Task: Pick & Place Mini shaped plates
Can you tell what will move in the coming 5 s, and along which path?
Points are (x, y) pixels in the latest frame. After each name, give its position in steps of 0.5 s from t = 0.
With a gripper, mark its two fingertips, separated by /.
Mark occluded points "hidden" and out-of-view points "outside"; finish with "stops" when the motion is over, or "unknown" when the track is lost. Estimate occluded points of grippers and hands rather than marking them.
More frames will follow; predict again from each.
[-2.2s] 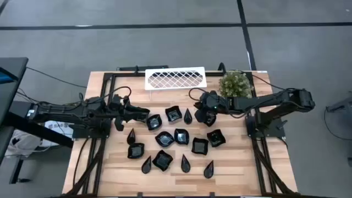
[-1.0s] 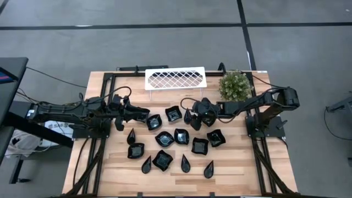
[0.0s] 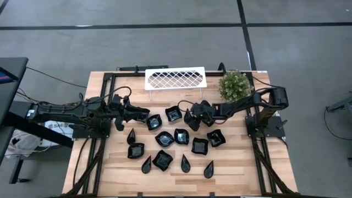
black teardrop-shaped mini plate: (188, 117) (186, 117) (186, 117) (186, 117) (186, 118) (187, 116) (187, 113) (188, 107) (191, 95) (194, 82) (199, 73)
robot's right gripper: (188, 118)/(190, 114) (187, 117)/(189, 114) (187, 118)/(189, 115) (188, 118)/(189, 115) (188, 117)/(189, 116) (189, 117)/(189, 117) (189, 112)/(189, 112) (191, 105)/(191, 105) (193, 98)/(193, 98) (199, 77)/(199, 77) (202, 74)/(202, 74)

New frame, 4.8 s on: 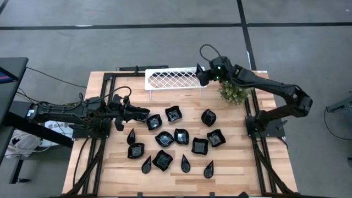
robot's left gripper: (142, 110)/(142, 113) (142, 110)/(142, 113) (142, 110)/(142, 113) (142, 110)/(142, 113) (142, 110)/(142, 113) (142, 112)/(142, 115) (140, 124)/(139, 127) stops
robot's right gripper: (203, 72)/(203, 72) (201, 74)/(201, 74) (201, 74)/(201, 74) (201, 74)/(202, 73) (199, 79)/(199, 79) (198, 116)/(198, 116) (212, 152)/(212, 152) (215, 170)/(216, 170) (212, 174)/(215, 173) stops

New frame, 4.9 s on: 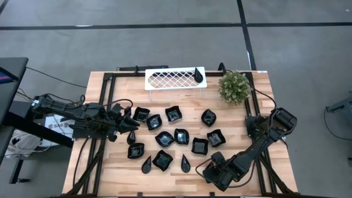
black teardrop-shaped mini plate: (209, 170) (208, 171) (206, 173) (196, 161) (189, 126) (194, 92) (198, 73) (199, 70) (198, 72) stops
robot's left gripper: (140, 125)/(138, 128) (140, 125)/(138, 128) (140, 125)/(138, 128) (140, 125)/(138, 128) (140, 124)/(138, 127) (141, 116)/(141, 118) (141, 111)/(141, 114) stops
robot's right gripper: (211, 173)/(213, 172) (211, 171)/(211, 170) (210, 172)/(210, 172) (200, 161)/(200, 161) (190, 123)/(190, 123) (195, 93)/(195, 93) (202, 74)/(202, 74) (200, 71)/(200, 71) stops

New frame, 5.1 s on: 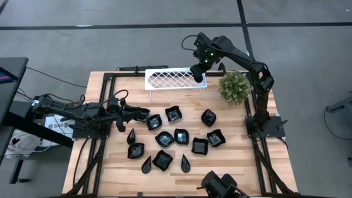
robot's left gripper: (141, 109)/(141, 112) (141, 109)/(141, 112) (141, 109)/(141, 112) (141, 109)/(141, 112) (141, 109)/(141, 112) (141, 109)/(141, 112) (141, 109)/(141, 112) (141, 109)/(141, 112) (141, 114)/(141, 116) (141, 118)/(140, 121) (140, 122)/(139, 125)
robot's right gripper: (199, 72)/(199, 72) (201, 73)/(201, 73) (201, 73)/(201, 73) (201, 73)/(201, 73) (200, 73)/(200, 73) (201, 72)/(201, 72) (200, 73)/(201, 72) (200, 73)/(201, 72) (193, 67)/(194, 66) (182, 89)/(183, 88) (187, 99)/(187, 99)

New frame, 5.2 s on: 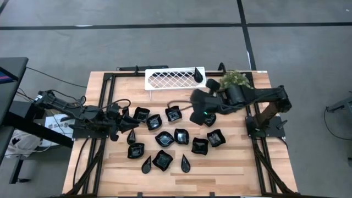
robot's right gripper: (194, 100)/(194, 100) (199, 119)/(199, 119) (190, 126)/(190, 126) (193, 146)/(193, 146) (188, 167)/(188, 166) (185, 178)/(186, 177) (188, 172)/(190, 170) (189, 167)/(191, 166) stops

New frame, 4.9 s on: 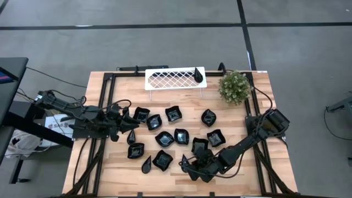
black teardrop-shaped mini plate: (185, 164) (185, 164) (185, 164) (185, 164) (185, 165) (184, 166) (182, 169) (178, 161) (172, 133) (174, 98) (184, 74)
robot's left gripper: (140, 123)/(139, 126) (140, 123)/(139, 126) (140, 123)/(139, 126) (140, 123)/(139, 126) (140, 123)/(139, 126) (140, 123)/(139, 126) (140, 123)/(139, 126) (140, 123)/(139, 126) (140, 123)/(139, 125) (140, 113)/(140, 115) (140, 106)/(140, 108)
robot's right gripper: (188, 166)/(191, 164) (187, 165)/(191, 162) (186, 168)/(189, 165) (186, 169)/(189, 167) (187, 169)/(188, 168) (188, 169)/(188, 169) (185, 171)/(185, 171) (180, 160)/(180, 160) (176, 127)/(176, 127) (170, 94)/(170, 94) (191, 70)/(191, 70)

